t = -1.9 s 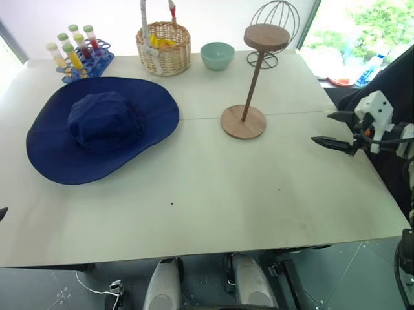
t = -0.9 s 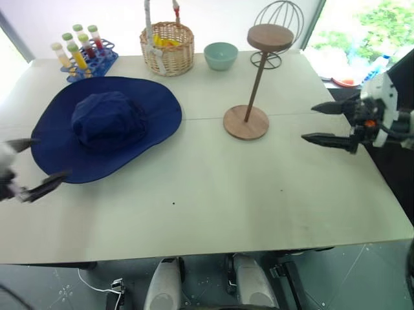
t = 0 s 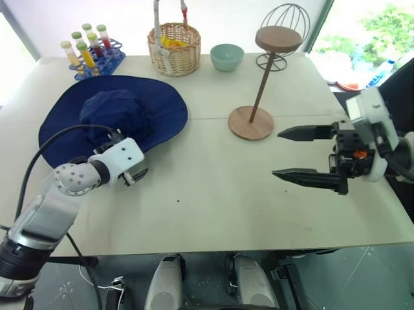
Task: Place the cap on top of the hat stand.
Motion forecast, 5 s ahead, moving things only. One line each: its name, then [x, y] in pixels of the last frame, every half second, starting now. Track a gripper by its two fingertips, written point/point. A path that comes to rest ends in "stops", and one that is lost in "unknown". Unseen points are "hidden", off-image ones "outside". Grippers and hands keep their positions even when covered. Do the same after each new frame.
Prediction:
navy blue wide-brim hat: [112, 124] [113, 119] [114, 112] [126, 64] [181, 31] [228, 8] [278, 5] [276, 10] [315, 15] [336, 13] [347, 18]
wooden hat stand: [263, 85] [263, 85] [263, 85] [265, 85] [261, 83] [264, 84] [276, 80] [277, 78] [283, 79] [291, 81] [297, 83]
wicker basket: [174, 45] [174, 45] [174, 45] [178, 37] hidden [184, 50] hidden hidden hidden hidden hidden
left gripper: [130, 139]/[148, 169] [135, 131]/[150, 159] [129, 128]/[136, 141] [124, 80]/[128, 86] [162, 22]/[163, 28] [182, 2]/[183, 3] [222, 0]/[224, 0] [226, 0]/[227, 0] [248, 0]/[250, 0] [267, 0]/[268, 0] [286, 0]/[288, 0]
right gripper: [277, 135]/[272, 172] [274, 131]/[267, 169] [273, 127]/[265, 165] [306, 99]/[292, 135] [326, 91]/[309, 128] [331, 93]/[311, 129] [339, 87]/[317, 122] [344, 83]/[322, 117] [352, 78]/[327, 111] [378, 77]/[349, 104] [397, 83]/[365, 105]

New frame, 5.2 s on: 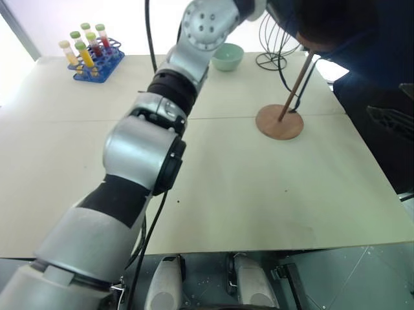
navy blue wide-brim hat: [353, 23] [343, 43] [321, 66] [315, 74] [316, 81] [316, 84] [315, 84] [314, 83] [313, 82] [310, 78] [306, 75]
left gripper: [294, 0]/[296, 0] [272, 27]/[273, 32] [252, 68]/[250, 72] [248, 83]/[244, 95] [254, 81]/[245, 107] [246, 75]/[237, 109] [221, 76]/[215, 106] [196, 77]/[193, 103] [182, 76]/[181, 100] [185, 71]/[184, 95] [187, 66]/[188, 89]
right gripper: [399, 86]/[367, 108] outside outside [413, 98]/[409, 120] [413, 95]/[406, 116] [409, 93]/[397, 115] [384, 107]/[368, 133] [359, 120]/[339, 152] [343, 119]/[322, 149] [333, 119]/[319, 138] [323, 119]/[316, 127]

